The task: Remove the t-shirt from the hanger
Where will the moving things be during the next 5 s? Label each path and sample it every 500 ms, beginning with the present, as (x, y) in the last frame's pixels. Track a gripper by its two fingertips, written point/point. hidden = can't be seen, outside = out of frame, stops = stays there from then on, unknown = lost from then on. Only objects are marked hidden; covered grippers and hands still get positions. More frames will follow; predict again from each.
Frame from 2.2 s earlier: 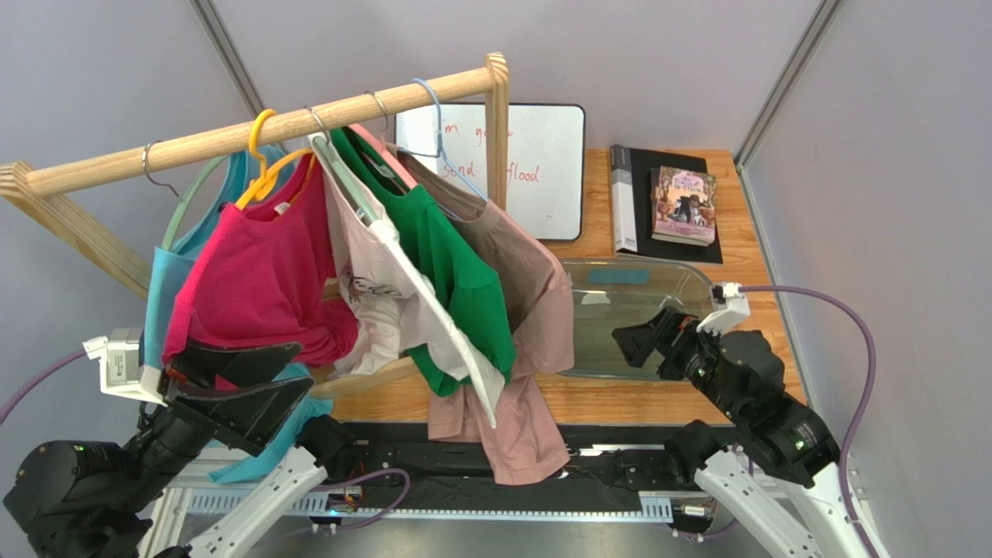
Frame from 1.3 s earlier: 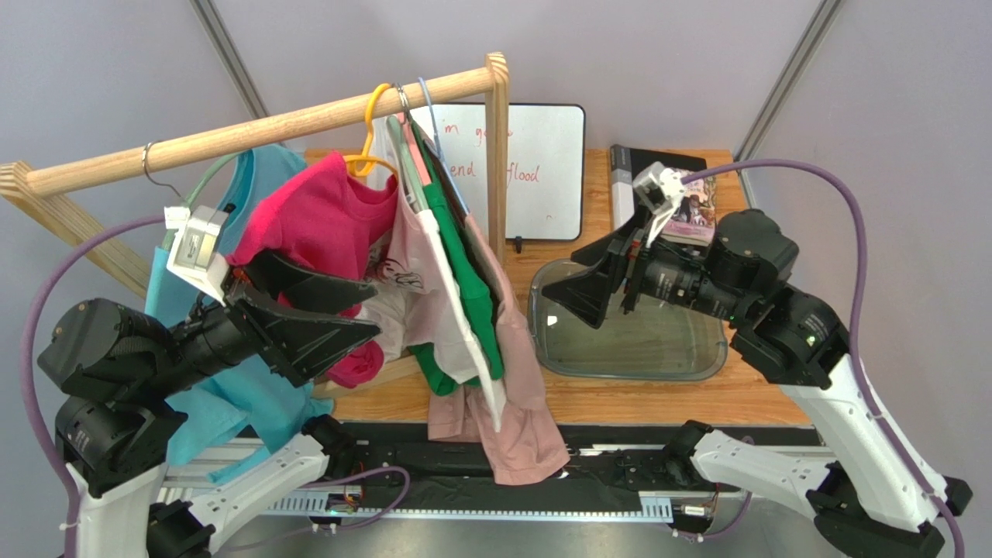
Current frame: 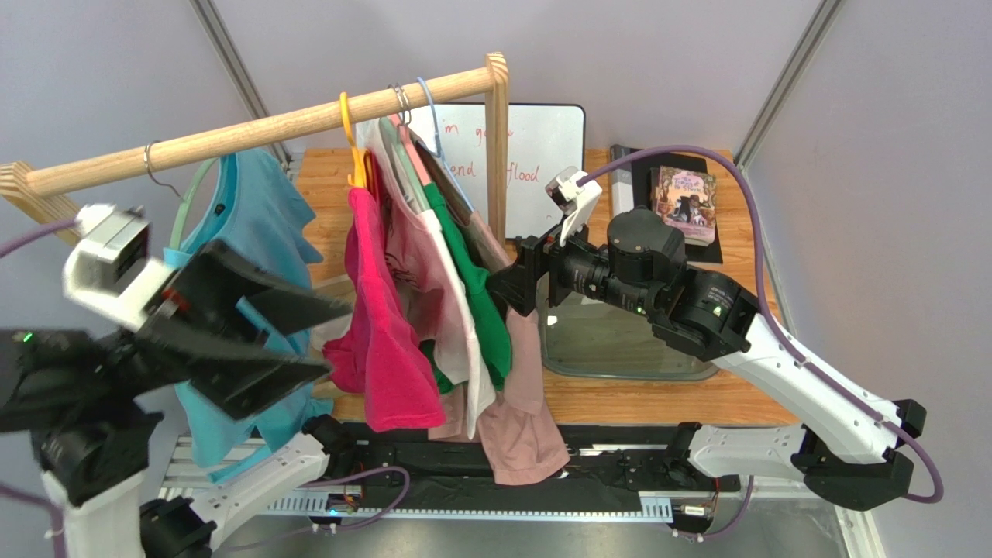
dusty pink t-shirt: (502, 341) (504, 338) (503, 331) (502, 332) (507, 329) (521, 320) (532, 333) (531, 341) (524, 343) stops
light blue wire hanger: (445, 171) (445, 171) (449, 171) (453, 167) (465, 162) (499, 171) (530, 201) (528, 212) (518, 215) (492, 220) (454, 225)
green t-shirt: (459, 279) (465, 282) (460, 280) (463, 281) (465, 284) (458, 289) (459, 291) (458, 291) (460, 291) (452, 294) (432, 302)
pink hanger: (415, 161) (418, 161) (415, 161) (415, 160) (416, 159) (412, 161) (412, 161) (412, 161) (411, 161) (404, 163) (374, 170)
white t-shirt: (431, 282) (440, 282) (431, 284) (436, 281) (440, 280) (432, 287) (431, 287) (428, 290) (431, 288) (426, 290) (405, 297)
magenta t-shirt: (380, 310) (383, 313) (352, 287) (372, 279) (401, 281) (389, 280) (391, 282) (386, 282) (387, 282) (384, 281) (368, 282)
robot's left gripper: (350, 304)/(332, 354) (434, 222)/(434, 240) (393, 274)/(409, 281) (402, 270)/(405, 291) (451, 218)/(450, 227) (495, 198)/(500, 202) (550, 237)/(566, 241) (567, 231)/(573, 231) (558, 228)/(558, 228) (535, 221)/(535, 221) (491, 215)/(491, 215)
robot's right gripper: (488, 279)/(517, 255) (495, 271)/(514, 257) (503, 272)/(519, 261) (506, 259)/(506, 259) (536, 245)/(536, 245) (562, 252)/(562, 252) (599, 294)/(599, 294) (599, 305)/(599, 305) (579, 340)/(601, 319) (594, 353)/(594, 353) (613, 352)/(613, 352)

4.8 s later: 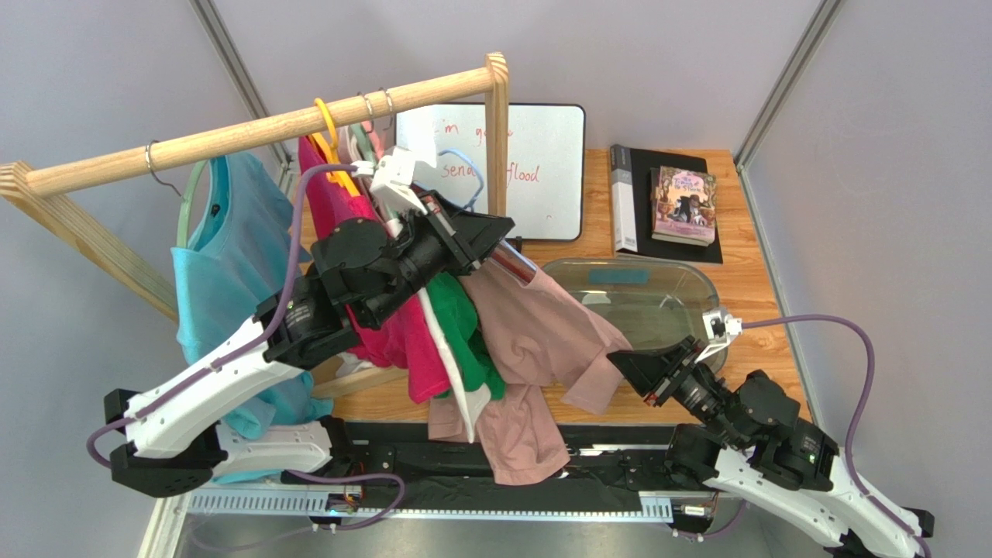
dusty pink t-shirt: (524, 344) (514, 339) (503, 336) (500, 337) (502, 335) (493, 324) (488, 330) (487, 334) (497, 330) (487, 336) (483, 336)
light blue wire hanger: (465, 228) (431, 219) (419, 213) (425, 219) (415, 222) (397, 206) (409, 213) (408, 215) (420, 233) (425, 221) (453, 225)
green t-shirt: (437, 301) (420, 303) (407, 301) (409, 300) (407, 302) (398, 303) stops
pink hanger: (387, 167) (346, 175) (323, 180) (323, 180) (321, 180) (303, 183) stops
white t-shirt: (412, 295) (390, 301) (382, 301) (382, 301) (380, 303) (366, 312) stops
magenta t-shirt: (375, 279) (352, 285) (342, 285) (343, 286) (339, 288) (321, 293) stops
robot's left gripper: (506, 217)/(506, 217) (454, 202)/(454, 202) (458, 199)/(458, 199) (470, 210)/(470, 210) (460, 202)/(460, 202) (410, 184)/(410, 184) (446, 196)/(446, 196) (443, 201)/(443, 201) (450, 208)/(450, 208) (457, 201)/(457, 201) (486, 204)/(486, 204)
robot's right gripper: (610, 354)/(610, 354) (623, 344)/(623, 344) (575, 355)/(601, 331) (548, 338)/(567, 312) (577, 312)/(577, 312) (638, 309)/(638, 309) (537, 319)/(572, 277) (550, 273)/(550, 273) (620, 287)/(620, 287) (548, 322)/(549, 322) (557, 360)/(580, 330)

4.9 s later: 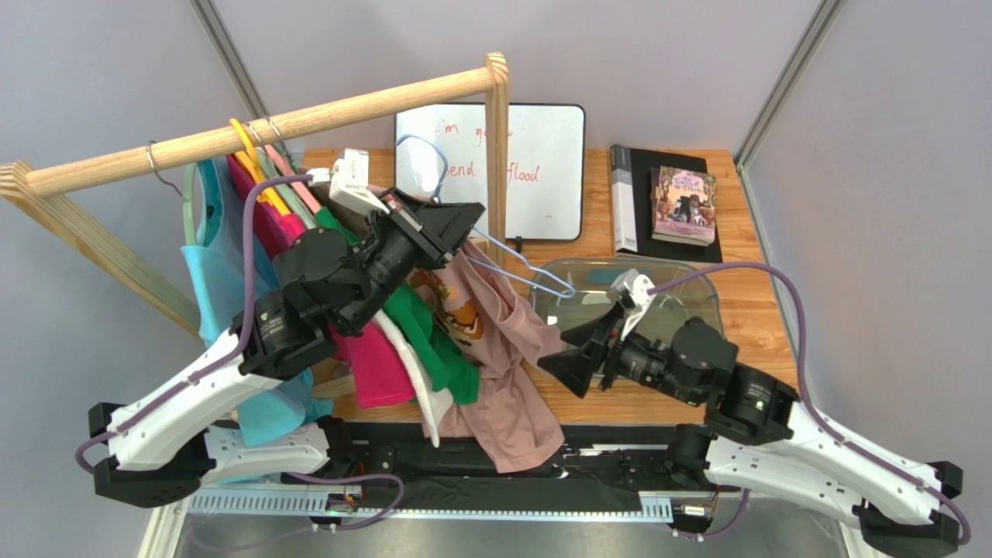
dusty pink t-shirt: (484, 338) (481, 331) (482, 321) (486, 329) (490, 361) (490, 354) (491, 356) (485, 350) (487, 357) (492, 368) (493, 370)
light blue wire hanger: (446, 223) (476, 231) (507, 231) (515, 242) (511, 260) (514, 260) (535, 269) (575, 278) (543, 231) (480, 170) (464, 150)
green t-shirt: (395, 304) (396, 302) (396, 302) (391, 301) (390, 301) (391, 301) (391, 301) (388, 305) (382, 303) (373, 294) (369, 288)
white t-shirt: (370, 307) (369, 309) (369, 310) (360, 314) (358, 316) (361, 313) (361, 313) (356, 317) (353, 319) (344, 319) (338, 319)
magenta t-shirt: (325, 291) (323, 291) (322, 291) (319, 298) (322, 301) (322, 298) (322, 298) (317, 302) (315, 304) (308, 306) (302, 307)
robot's left gripper: (477, 204)/(477, 204) (513, 229)/(513, 229) (526, 246)/(529, 246) (466, 260)/(483, 267) (495, 253)/(523, 263) (472, 263)/(496, 273) (481, 253)/(481, 253) (402, 220)/(402, 220) (422, 251)/(422, 251) (439, 285)/(439, 285) (455, 297)/(455, 297)
robot's right gripper: (541, 358)/(560, 335) (549, 332)/(571, 302) (538, 321)/(538, 321) (555, 334)/(555, 334) (549, 350)/(549, 350) (554, 351)/(554, 351) (566, 359)/(566, 359) (615, 389)/(615, 389) (600, 347)/(600, 347) (527, 269)/(527, 269) (511, 251)/(511, 251)

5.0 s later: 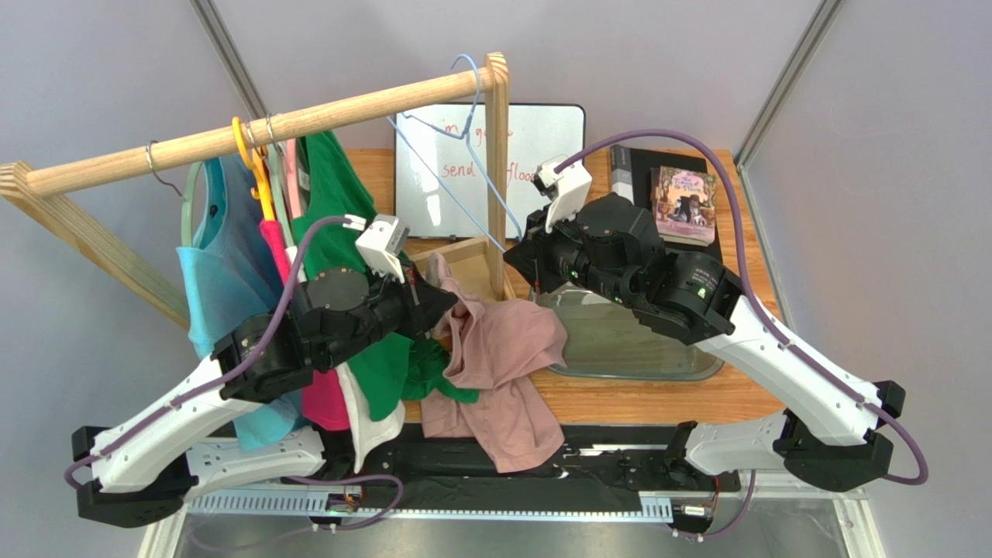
dusty pink t-shirt: (493, 370) (495, 370) (495, 370) (497, 373) (498, 376) (503, 373) (550, 361) (614, 306) (647, 271) (681, 226) (655, 253)
light blue wire hanger: (463, 150) (471, 152) (487, 171) (489, 181) (491, 183) (495, 177) stops
white t-shirt: (338, 319) (337, 319) (339, 319) (348, 317) (362, 312) (355, 312) (321, 318) (315, 319) stops
magenta t-shirt: (302, 307) (301, 307) (303, 307) (316, 302) (324, 294) (318, 296) (284, 306) (278, 307) stops
turquoise t-shirt: (239, 310) (239, 310) (238, 310) (241, 310) (247, 310) (241, 310) (217, 307) stops
robot's left gripper: (454, 297)/(454, 297) (461, 302)/(461, 302) (455, 299)/(455, 299) (487, 294)/(487, 294) (520, 302)/(520, 302) (507, 308)/(511, 309) (438, 299)/(452, 303) (430, 302)/(445, 305) (430, 307)/(444, 311) stops
robot's right gripper: (511, 252)/(511, 252) (516, 255)/(518, 254) (540, 314)/(580, 293) (517, 376)/(537, 343) (495, 370)/(514, 333) (518, 326)/(518, 326) (633, 287)/(633, 287) (700, 174)/(700, 174) (736, 109)/(736, 109) (757, 70)/(757, 70) (700, 151)/(700, 151)

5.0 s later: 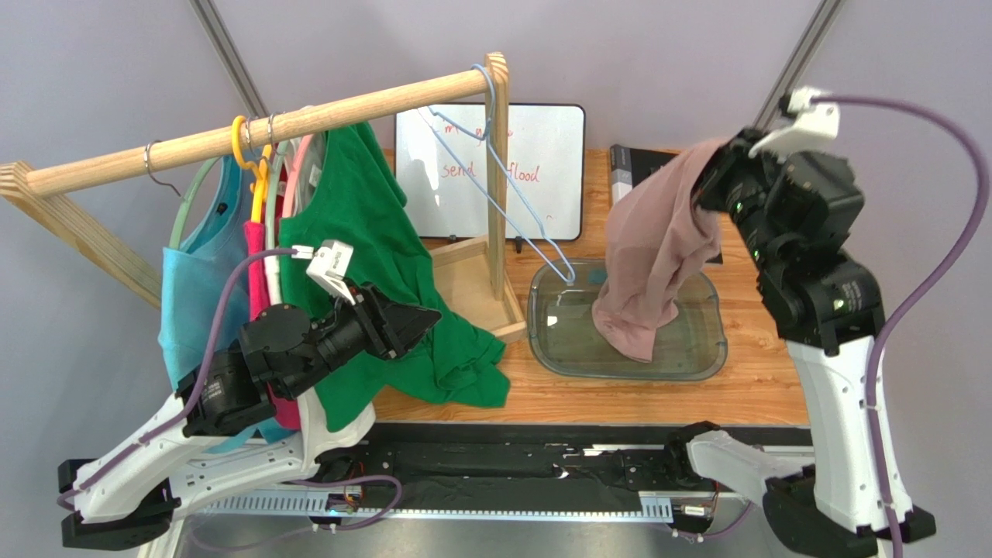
dusty pink t-shirt: (656, 251) (630, 301) (622, 315) (620, 316) (620, 315) (620, 315) (620, 315) (623, 311) (626, 307) stops
light blue wire hanger: (494, 174) (494, 174) (494, 174) (494, 174) (494, 174) (494, 174) (490, 177) (473, 180) (479, 178) (489, 176) (489, 169)
green t-shirt: (378, 288) (379, 288) (383, 290) (387, 292) (391, 295) (394, 295) (417, 281) (430, 273) (426, 284) stops
pink hanger: (298, 180) (298, 180) (298, 180) (298, 180) (298, 180) (302, 178) (356, 162) (390, 152) (378, 163) (380, 165) (363, 164)
white t-shirt: (312, 319) (313, 319) (323, 321) (333, 322) (335, 322) (335, 322) (343, 319) (352, 316) (350, 312) (352, 310) (347, 301)
magenta t-shirt: (273, 307) (275, 307) (285, 308) (296, 310) (299, 310) (299, 310) (303, 308) (313, 307) (316, 307) (317, 307) (296, 311)
turquoise t-shirt: (214, 307) (214, 307) (222, 310) (231, 313) (234, 313) (235, 313) (238, 313) (243, 313) (245, 313) (243, 313) (233, 313)
robot's left gripper: (425, 308)/(439, 311) (424, 302)/(440, 305) (415, 294)/(428, 299) (343, 232)/(362, 239) (297, 206)/(319, 207) (298, 205)/(319, 205) (353, 196)/(353, 196) (382, 189)/(382, 189) (377, 221)/(389, 223) (405, 235)/(416, 239) (327, 249)/(333, 251)
robot's right gripper: (700, 152)/(700, 152) (668, 266)/(668, 266) (614, 286)/(615, 286) (607, 294)/(639, 301) (615, 290)/(652, 293) (618, 300)/(653, 298) (611, 303)/(637, 291) (466, 336)/(498, 297) (401, 313)/(442, 268) (381, 303)/(422, 263) (414, 266)/(420, 262)

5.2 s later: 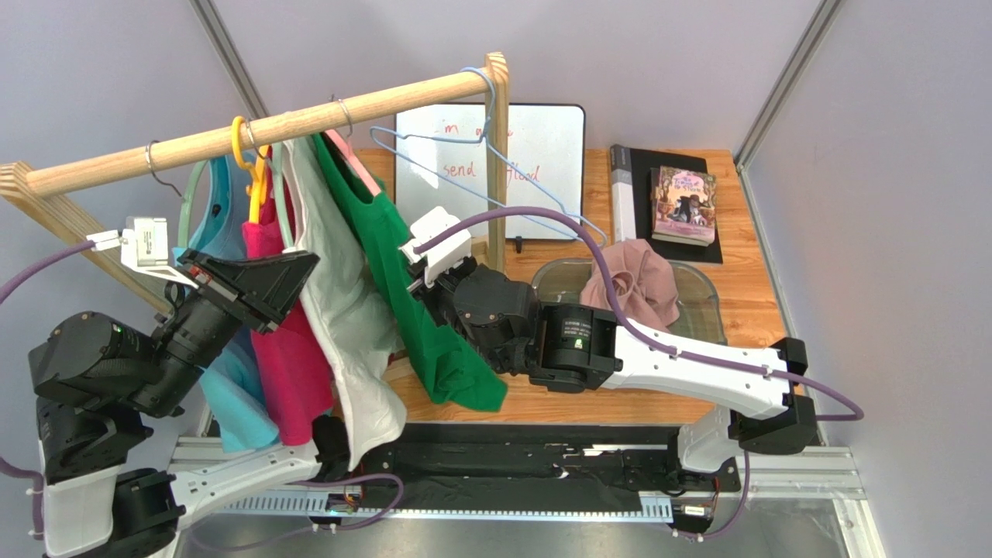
green t-shirt: (425, 288) (429, 285) (452, 288) (474, 335) (478, 340) (485, 344) (487, 337) (497, 334) (493, 327) (484, 329) (477, 332)
pink hanger: (355, 164) (363, 158) (407, 178) (424, 246) (427, 253) (435, 254) (427, 250) (410, 257) (393, 260) stops
white t-shirt: (344, 298) (344, 295) (353, 298) (359, 307) (358, 307) (359, 307) (360, 307) (358, 307) (340, 309) (323, 307) (335, 307)
magenta t-shirt: (287, 313) (291, 313) (310, 310) (318, 310) (316, 310) (317, 310) (316, 310) (311, 310) (279, 311) (256, 313) (282, 316)
robot's left gripper: (311, 252)/(317, 253) (334, 253)/(341, 254) (366, 247)/(379, 251) (423, 227)/(444, 233) (430, 227)/(446, 231) (447, 233)/(447, 233) (431, 228)/(431, 228) (411, 229)/(411, 229) (344, 238)/(344, 238) (395, 233)/(395, 233) (391, 239)/(391, 239)
robot's right gripper: (418, 260)/(422, 257) (430, 250)/(433, 247) (485, 281)/(489, 278) (505, 330)/(508, 327) (511, 341)/(513, 337) (517, 343)/(521, 337) (536, 362)/(560, 335) (585, 342)/(585, 342) (679, 318)/(679, 318) (554, 363)/(586, 324) (532, 356)/(567, 321)

